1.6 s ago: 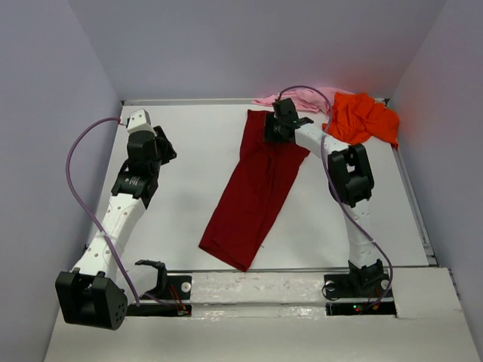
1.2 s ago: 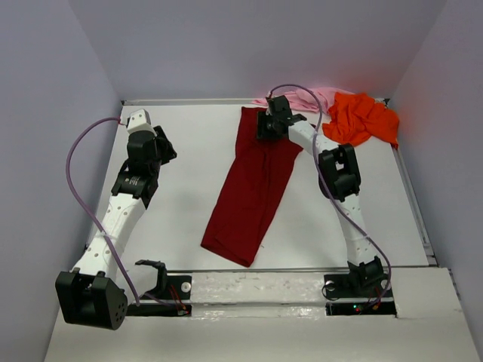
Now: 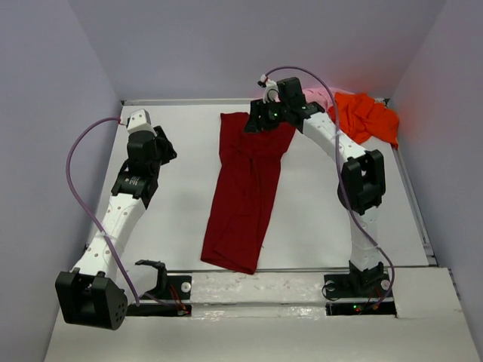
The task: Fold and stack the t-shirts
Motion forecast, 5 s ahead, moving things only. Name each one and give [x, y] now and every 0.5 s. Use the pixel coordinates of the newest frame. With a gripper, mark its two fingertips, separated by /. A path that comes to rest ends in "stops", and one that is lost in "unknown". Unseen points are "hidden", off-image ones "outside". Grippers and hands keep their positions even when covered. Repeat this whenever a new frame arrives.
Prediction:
dark red t-shirt: [248, 187] [246, 184] [244, 182] [249, 168] [251, 163] [251, 163] [251, 163] [251, 163] [250, 164] [252, 168] [255, 175]
robot's left gripper: [157, 148]/[170, 143] [157, 148]/[170, 143] [158, 148]/[171, 143] [160, 148]/[173, 143] [174, 148]/[186, 144] [205, 192]/[214, 188] [212, 215]/[222, 211] [206, 220]/[216, 216] [206, 222]/[216, 219] [213, 218]/[213, 218] [223, 231]/[223, 231]
robot's right gripper: [243, 132]/[252, 129] [241, 169]/[250, 167] [239, 156]/[248, 155] [248, 141]/[256, 141] [258, 138]/[267, 136] [278, 213]/[289, 213] [270, 228]/[281, 228] [253, 225]/[264, 225] [245, 231]/[256, 231] [253, 234]/[253, 234] [270, 240]/[270, 240]

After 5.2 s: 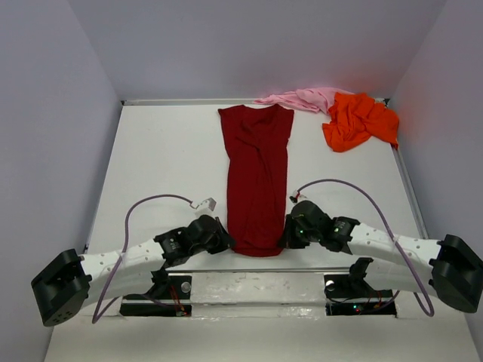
dark red t-shirt: [257, 177] [256, 167] [256, 161] [255, 158] [254, 155] [255, 153] [255, 151] [255, 151] stops
robot's left gripper: [234, 240]/[234, 240] [243, 217]/[243, 217] [231, 195]/[231, 195] [227, 179]/[227, 179] [232, 162]/[232, 162] [233, 162]/[233, 162] [228, 152]/[240, 149] [214, 114]/[233, 111] [198, 129]/[219, 128] [193, 128]/[214, 127] [193, 128]/[214, 126]
robot's right gripper: [278, 244]/[278, 244] [282, 218]/[282, 218] [281, 198]/[281, 198] [272, 182]/[272, 182] [276, 174]/[276, 174] [278, 164]/[278, 164] [274, 161]/[280, 161] [264, 149]/[281, 146] [247, 165]/[262, 160] [240, 171]/[255, 167] [239, 163]/[253, 159]

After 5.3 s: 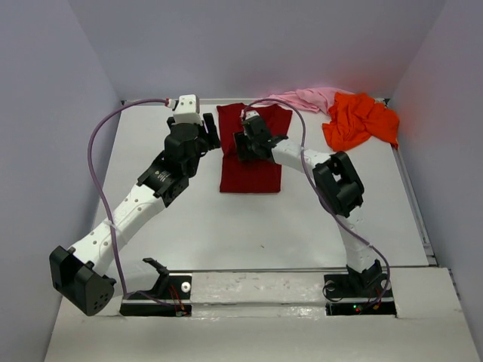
dark red t-shirt: [253, 148] [253, 148] [253, 148] [253, 148] [253, 148] [253, 150] [254, 159] [254, 169] [254, 166] [253, 162] [253, 157]
robot's left gripper: [194, 128]/[215, 127] [199, 129]/[219, 128] [205, 140]/[224, 138] [218, 187]/[232, 182] [222, 184]/[235, 179] [222, 184]/[234, 180] [226, 191]/[226, 191] [230, 213]/[230, 213] [231, 183]/[231, 183] [228, 152]/[228, 152] [228, 137]/[228, 137]
robot's right gripper: [241, 154]/[256, 150] [250, 139]/[265, 135] [265, 145]/[280, 142] [278, 182]/[294, 182] [271, 183]/[285, 184] [261, 195]/[269, 196] [270, 203]/[270, 203] [283, 218]/[283, 218] [285, 191]/[285, 191] [279, 149]/[279, 149] [275, 140]/[275, 140]

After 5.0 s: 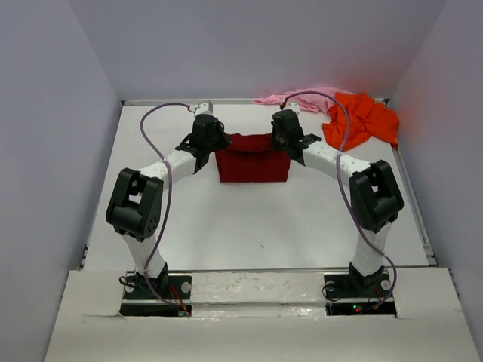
robot's left gripper: [228, 138]/[228, 138] [217, 142]/[227, 139] [205, 109]/[218, 105] [192, 119]/[207, 115] [188, 120]/[203, 116] [188, 120]/[203, 116] [188, 120]/[203, 116] [192, 121]/[207, 118] [193, 122]/[208, 119] [199, 129]/[211, 124] [200, 129]/[211, 123]
robot's right gripper: [276, 140]/[276, 140] [267, 142]/[279, 142] [266, 126]/[281, 126] [245, 142]/[259, 140] [233, 153]/[246, 150] [236, 135]/[249, 133] [242, 137]/[254, 135] [247, 123]/[260, 120] [254, 181]/[265, 170] [249, 181]/[258, 169] [248, 172]/[248, 172]

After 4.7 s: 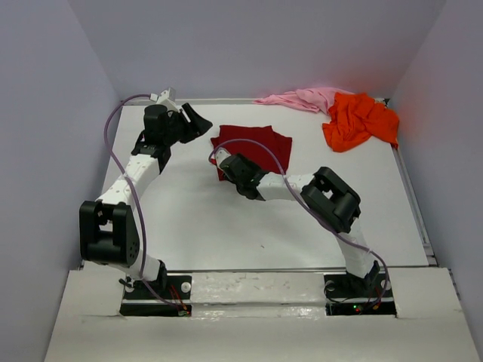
robot's left gripper: [200, 129]/[211, 123] [201, 152]/[213, 144] [205, 172]/[217, 162] [212, 177]/[221, 167] [218, 172]/[225, 161] [215, 175]/[220, 163] [214, 175]/[217, 162] [218, 169]/[221, 157] [225, 165]/[229, 153] [229, 159]/[229, 159] [229, 147]/[229, 147]
robot's right gripper: [245, 175]/[252, 166] [248, 172]/[248, 172] [250, 171]/[250, 171] [250, 168]/[250, 168] [250, 169]/[250, 169] [250, 169]/[250, 169] [250, 170]/[250, 170] [250, 171]/[250, 171] [250, 171]/[250, 171] [251, 173]/[251, 173] [250, 194]/[263, 183]

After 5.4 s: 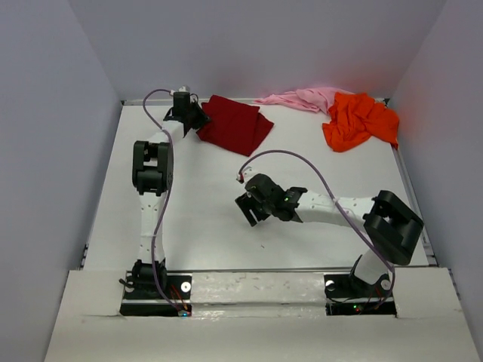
dark red t-shirt: [234, 125] [197, 118] [163, 119] [161, 119] [161, 119] [161, 119] [160, 119] [157, 119] stops
robot's left gripper: [210, 120]/[210, 120] [171, 118]/[171, 118] [138, 124]/[138, 124] [131, 128]/[142, 119] [124, 110]/[136, 100] [157, 95]/[172, 87] [174, 122]/[186, 114] [170, 122]/[183, 113] [197, 80]/[216, 76] [220, 150]/[240, 155] [216, 154]/[236, 159]
robot's right gripper: [247, 216]/[261, 205] [249, 230]/[262, 220] [249, 232]/[261, 222] [249, 233]/[261, 223] [249, 235]/[261, 225] [249, 235]/[262, 225] [249, 235]/[262, 225] [250, 234]/[263, 225] [249, 228]/[264, 219] [270, 156]/[290, 154] [303, 173]/[323, 175]

